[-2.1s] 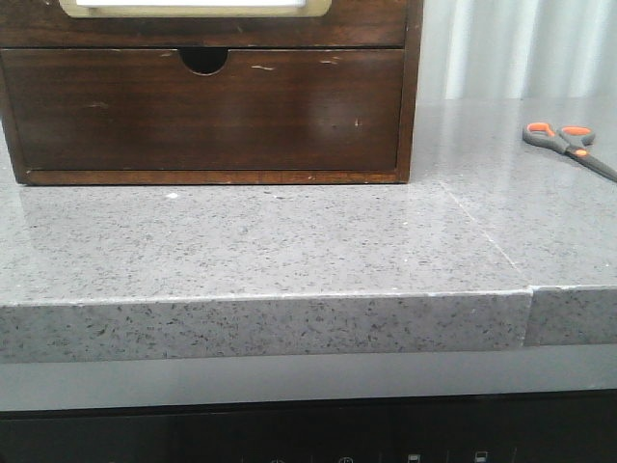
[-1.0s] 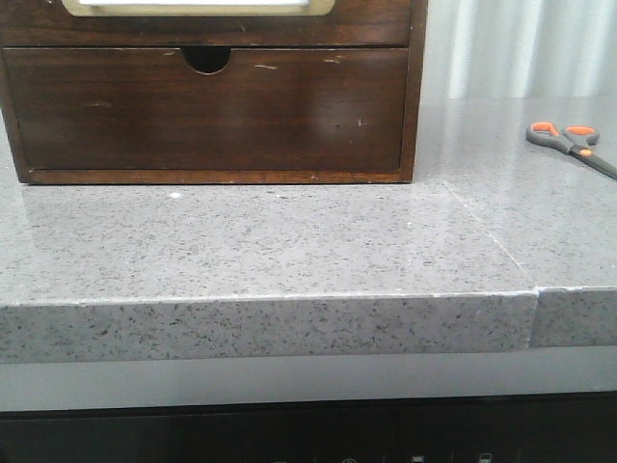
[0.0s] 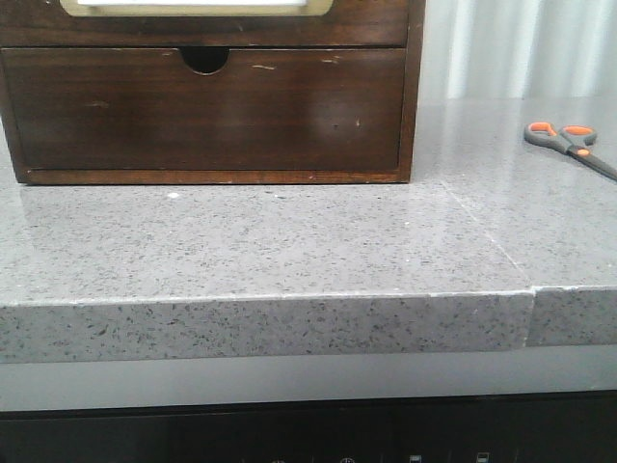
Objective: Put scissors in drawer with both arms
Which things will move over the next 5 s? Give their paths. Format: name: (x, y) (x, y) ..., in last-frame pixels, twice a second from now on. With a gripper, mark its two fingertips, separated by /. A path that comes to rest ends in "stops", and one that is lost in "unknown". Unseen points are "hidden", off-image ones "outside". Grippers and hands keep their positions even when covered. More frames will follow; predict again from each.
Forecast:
wooden drawer with white handle: (202, 17) (202, 17) (202, 17) (202, 17) (202, 17) (202, 17) (202, 17) (209, 22) (218, 30) (228, 38) (231, 41)
left gripper: outside outside outside outside (72, 21)/(69, 0) (102, 33)/(99, 0) (119, 25)/(115, 0) outside outside outside outside

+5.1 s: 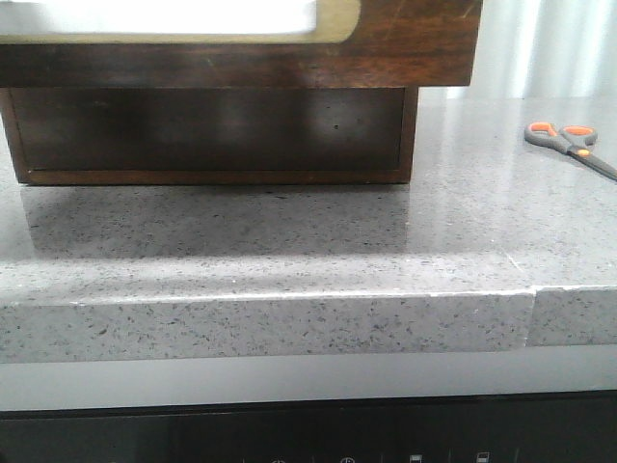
right gripper: outside outside outside outside outside outside outside (583, 128)/(615, 127) (564, 148)/(615, 146) outside outside

